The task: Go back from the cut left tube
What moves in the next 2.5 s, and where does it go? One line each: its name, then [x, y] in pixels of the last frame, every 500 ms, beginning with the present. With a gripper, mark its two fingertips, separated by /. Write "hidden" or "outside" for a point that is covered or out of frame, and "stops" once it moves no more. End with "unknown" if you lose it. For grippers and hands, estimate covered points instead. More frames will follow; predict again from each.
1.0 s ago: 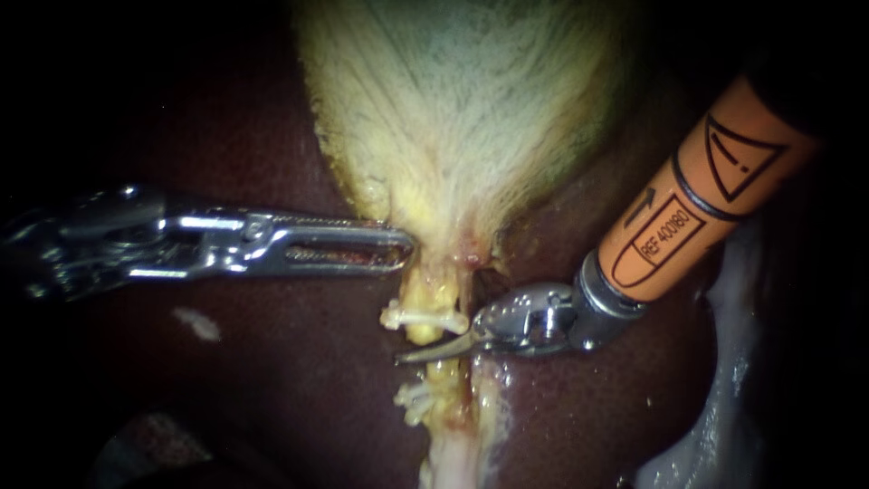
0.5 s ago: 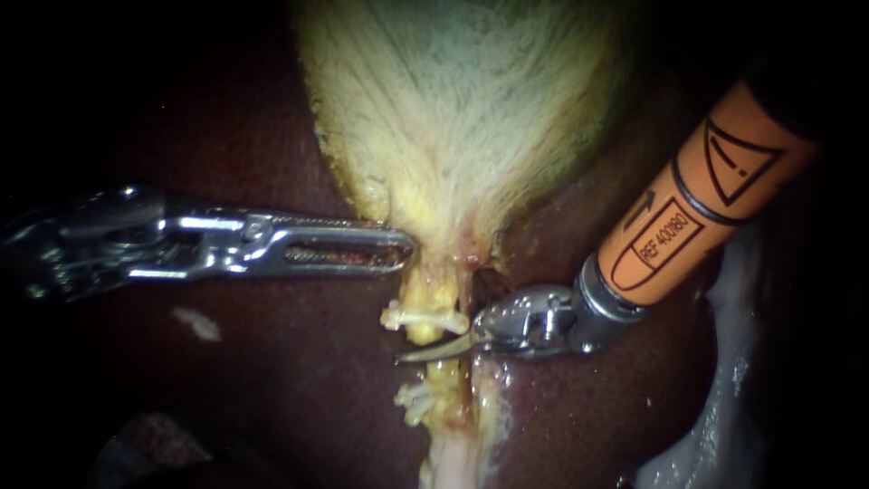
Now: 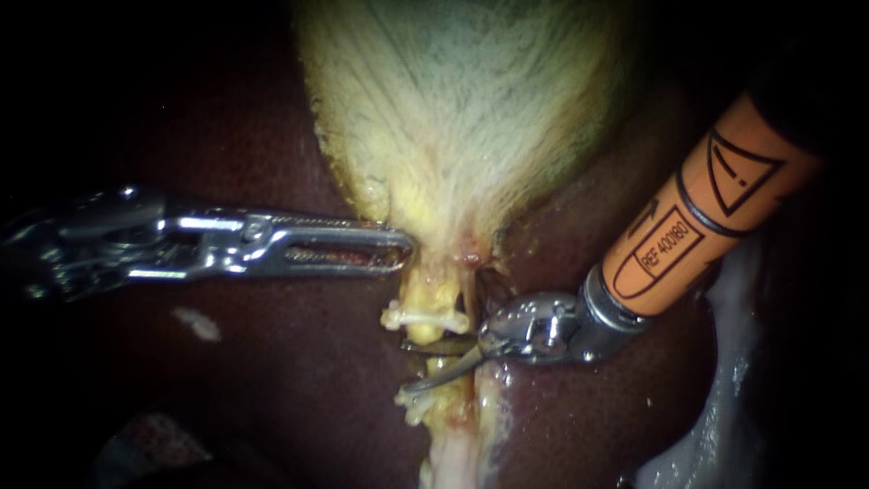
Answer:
right gripper (curved scissors): [402, 346]/[402, 391] [424, 359]/[430, 417] [502, 319]/[519, 379] [537, 281]/[552, 353] [540, 274]/[555, 348] [540, 274]/[555, 348]

